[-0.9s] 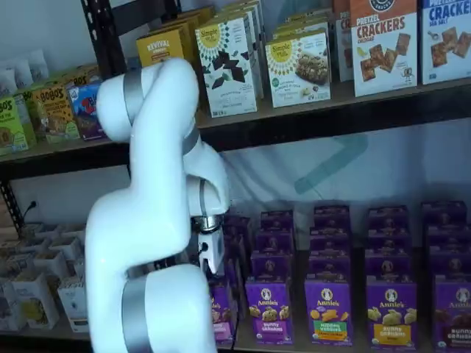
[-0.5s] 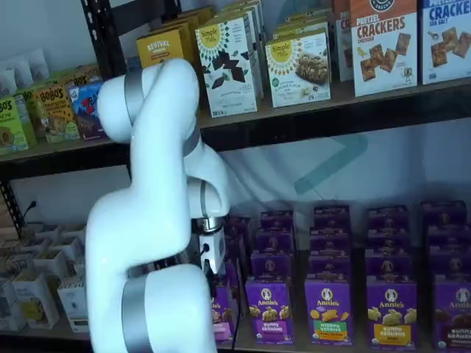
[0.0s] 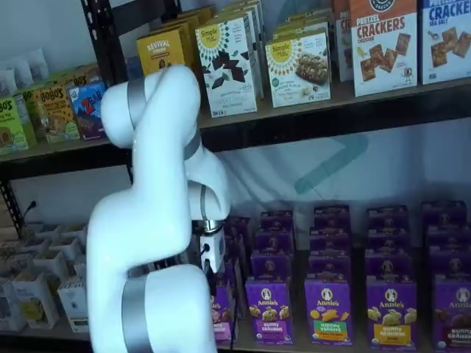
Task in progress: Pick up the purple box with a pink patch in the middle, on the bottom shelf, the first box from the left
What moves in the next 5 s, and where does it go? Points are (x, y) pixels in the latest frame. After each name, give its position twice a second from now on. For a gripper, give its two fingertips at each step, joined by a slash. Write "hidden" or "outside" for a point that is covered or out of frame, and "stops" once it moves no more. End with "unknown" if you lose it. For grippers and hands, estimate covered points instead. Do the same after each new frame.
gripper: (213, 292)/(221, 270) (213, 291)/(221, 270) (213, 292)/(221, 272) (213, 296)/(221, 276) (212, 300)/(220, 280) (214, 304)/(222, 284) (214, 307)/(221, 287) (215, 308)/(221, 291) (215, 307)/(221, 293) stops

